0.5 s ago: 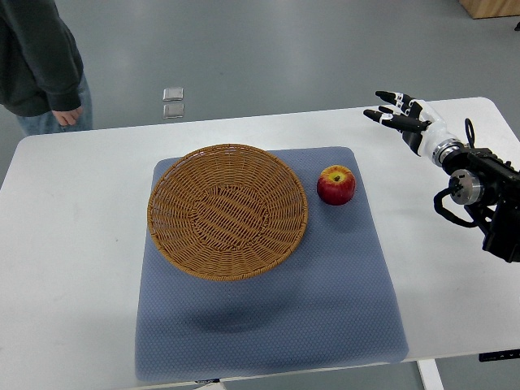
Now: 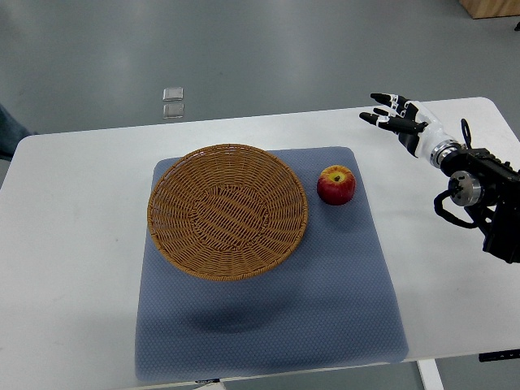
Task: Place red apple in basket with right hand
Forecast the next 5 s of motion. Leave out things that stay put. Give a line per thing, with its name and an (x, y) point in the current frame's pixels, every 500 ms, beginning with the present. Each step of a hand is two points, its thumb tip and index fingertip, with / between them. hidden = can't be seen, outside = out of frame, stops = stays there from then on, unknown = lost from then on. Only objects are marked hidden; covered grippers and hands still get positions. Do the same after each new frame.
red apple: (336, 185) (336, 185) (336, 185) (335, 185) (302, 177) (269, 168) (236, 160) (228, 186) (220, 212) (218, 227) (222, 225)
black and white robot hand: (378, 124)/(360, 115) (365, 147)/(347, 131) (352, 170)/(334, 147) (339, 193)/(322, 162) (305, 190)/(285, 158) (270, 186)/(248, 153) (235, 182)/(212, 148) (234, 162)/(214, 126) (234, 142)/(216, 105) (288, 123)/(271, 100) (365, 131)/(346, 122)

